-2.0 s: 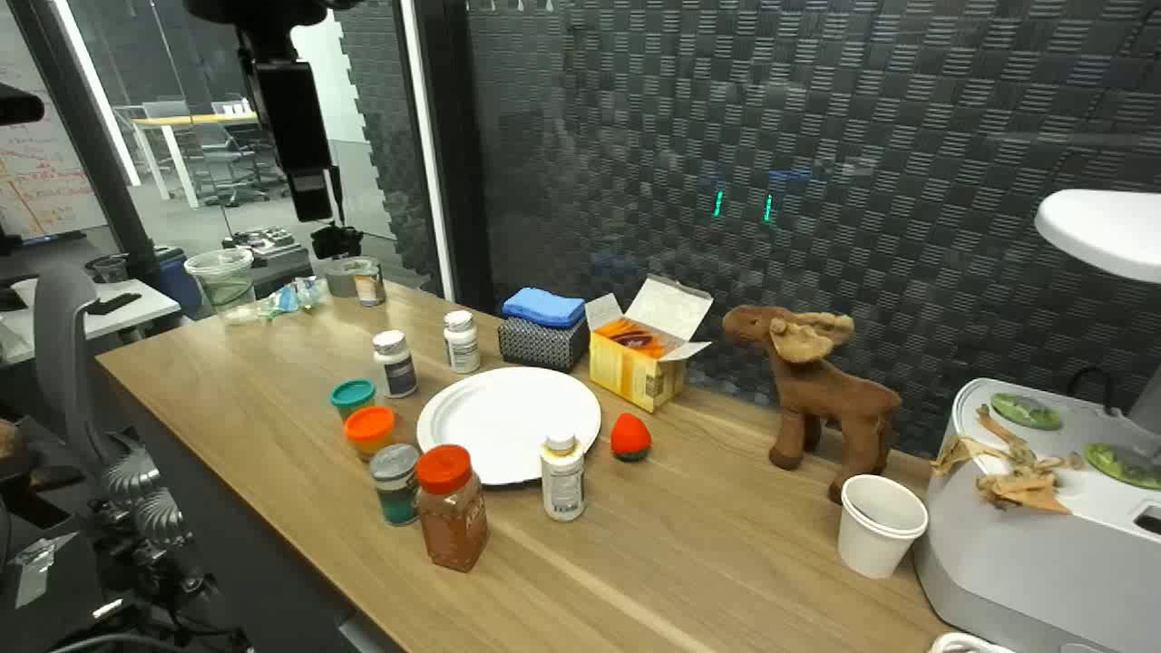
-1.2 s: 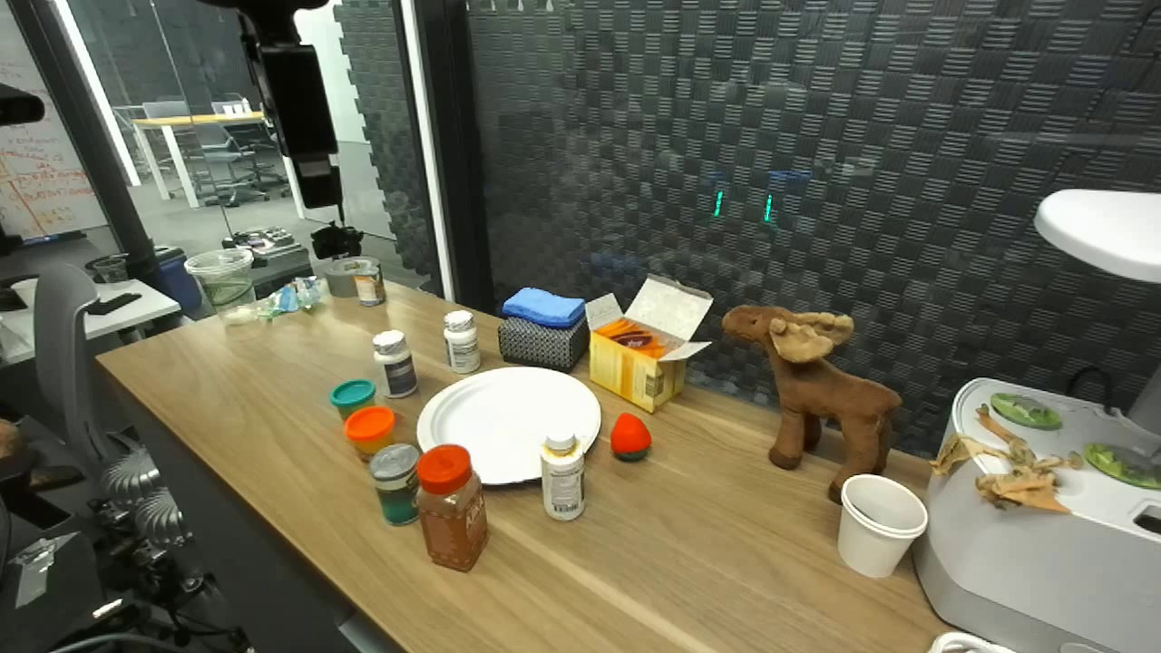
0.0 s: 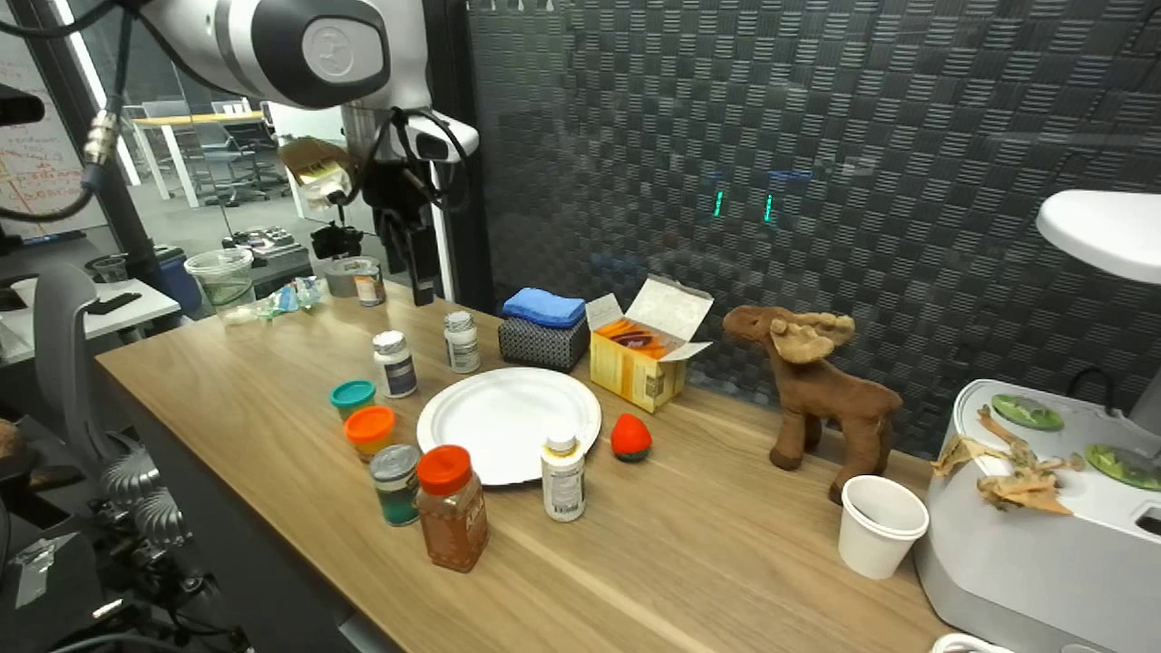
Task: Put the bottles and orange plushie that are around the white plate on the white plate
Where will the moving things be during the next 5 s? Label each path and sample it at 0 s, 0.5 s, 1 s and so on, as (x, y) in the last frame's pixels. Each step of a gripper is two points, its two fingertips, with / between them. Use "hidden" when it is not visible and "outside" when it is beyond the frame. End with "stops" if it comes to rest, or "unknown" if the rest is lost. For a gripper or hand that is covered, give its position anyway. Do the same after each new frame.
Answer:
white pill bottle with pale label: (463, 341) (463, 341) (464, 341) (468, 336) (502, 271) (533, 276) (530, 335) (532, 381) (550, 370) stops
gripper: (425, 302)/(399, 273) (447, 325)/(419, 302) (468, 329)/(443, 311) (473, 325)/(459, 315) (509, 245)/(495, 235) (539, 256)/(526, 245) (545, 310)/(534, 295) (537, 374)/(528, 357) (557, 358)/(547, 341) stops

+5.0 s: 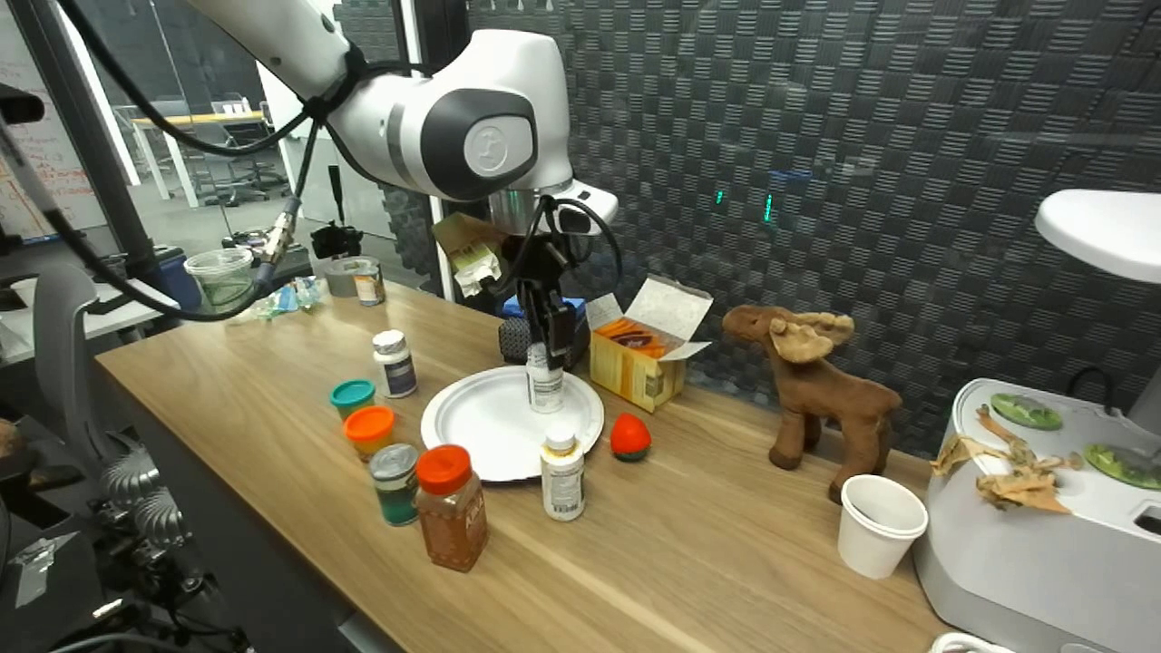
white pill bottle with blue label: (394, 365) (394, 365) (394, 365) (394, 365) (394, 365) (397, 354) (408, 321) (462, 300) (477, 343) (485, 369) (497, 374)
gripper: (557, 368)/(540, 346) (509, 286)/(482, 259) (416, 311)/(391, 286) (381, 349)/(355, 324) (389, 358)/(359, 336) (404, 349)/(388, 339) (416, 312)/(401, 301) (468, 286)/(455, 273) (483, 328)/(471, 315) (494, 352)/(480, 339) (504, 355)/(490, 343)

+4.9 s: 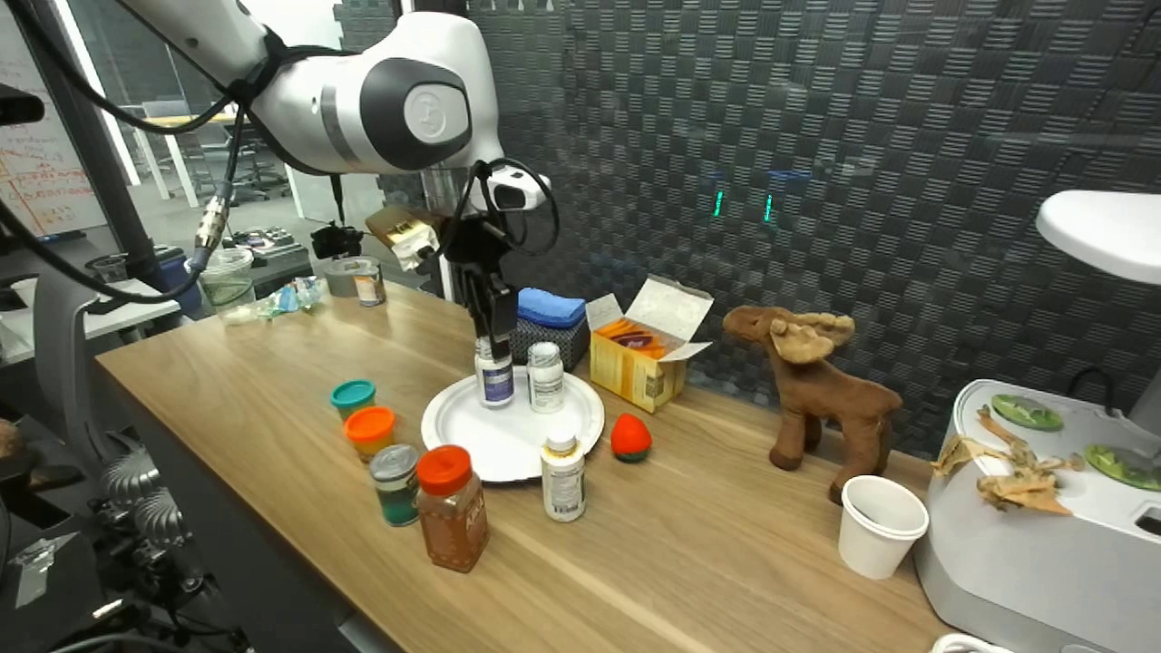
play-dough tub with teal lid: (356, 404) (356, 404) (356, 404) (356, 404) (356, 404) (356, 404) (356, 404) (355, 404) (365, 398) (407, 375) (449, 362)
gripper: (502, 356)/(488, 343) (508, 352)/(489, 335) (499, 325)/(470, 303) (435, 298)/(408, 278) (387, 314)/(361, 292) (389, 331)/(363, 310) (379, 384)/(350, 364) (372, 395)/(341, 375) (367, 401)/(349, 389) (401, 370)/(386, 357) (459, 359)/(447, 347)

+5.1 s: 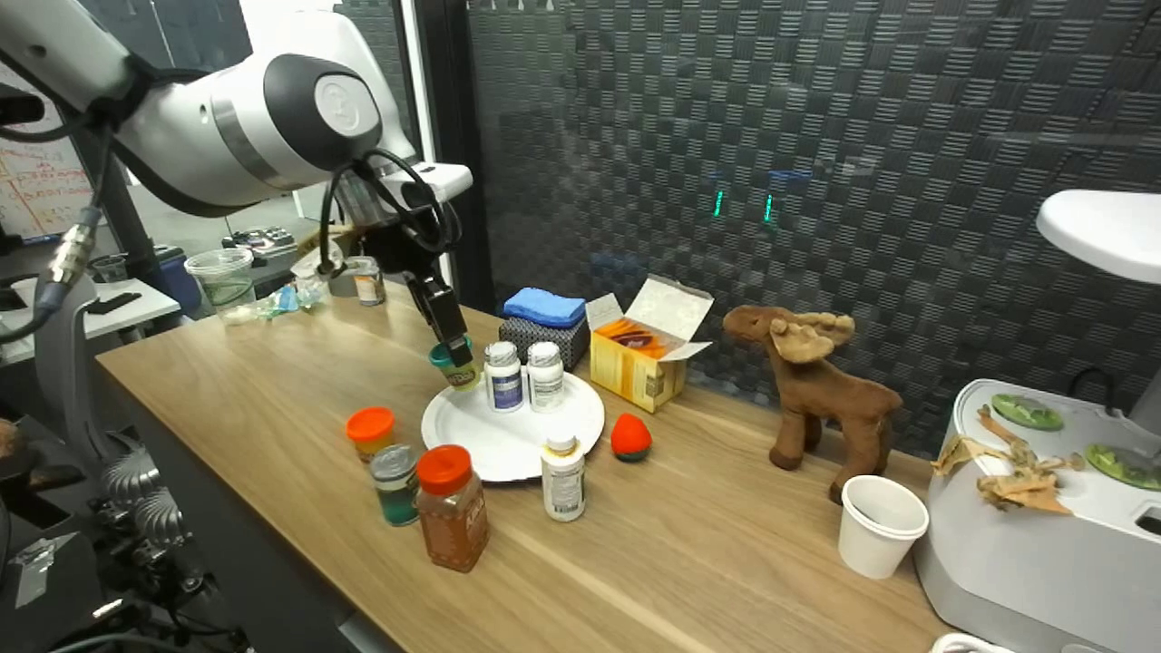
play-dough tub with teal lid: (455, 365) (488, 377) (512, 406) (530, 416) (546, 412) stops
gripper: (464, 361)/(452, 348) (494, 373)/(484, 358) (521, 402)/(505, 386) (542, 413)/(521, 398) (562, 411)/(540, 397) (566, 396)/(527, 376) (547, 359)/(506, 345) (476, 345)/(447, 323) (363, 406)/(350, 372) (349, 420)/(341, 383) (365, 431)/(355, 393)

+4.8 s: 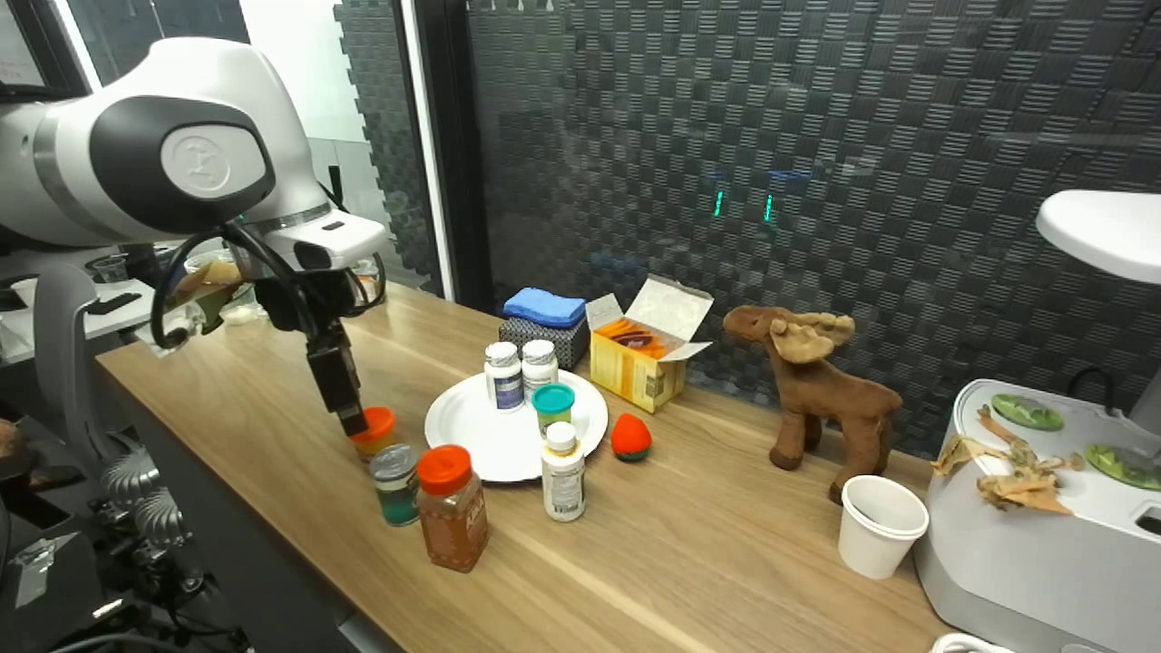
play-dough tub with orange lid: (372, 435) (372, 435) (372, 435) (375, 422) (392, 394) (425, 402) (458, 411) (466, 410) stops
gripper: (359, 428)/(351, 389) (374, 434)/(361, 397) (379, 441)/(368, 413) (379, 436)/(371, 415) (403, 385)/(393, 366) (454, 380)/(441, 363) (471, 408)/(458, 391) (476, 411)/(461, 394) (476, 382)/(446, 361) (448, 369)/(414, 354) (438, 423)/(395, 402)

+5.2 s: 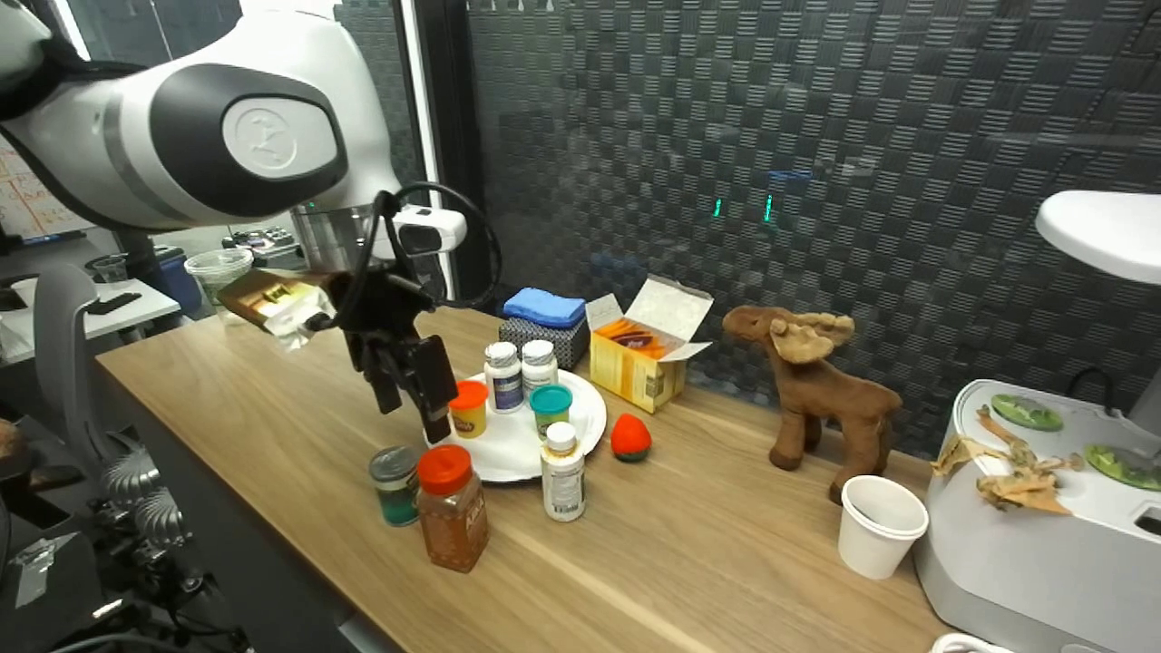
green jar with grey lid: (397, 484) (397, 484) (397, 484) (395, 484) (404, 451) (429, 407) (453, 405) (469, 415) (478, 424) stops
gripper: (439, 435)/(393, 410) (430, 461)/(380, 429) (424, 474)/(377, 442) (412, 475)/(386, 459) (415, 448)/(390, 435) (443, 398)/(418, 388) (471, 394)/(446, 384) (481, 410)/(456, 399) (491, 417)/(466, 404) (498, 422)/(465, 403) (510, 413)/(460, 386)

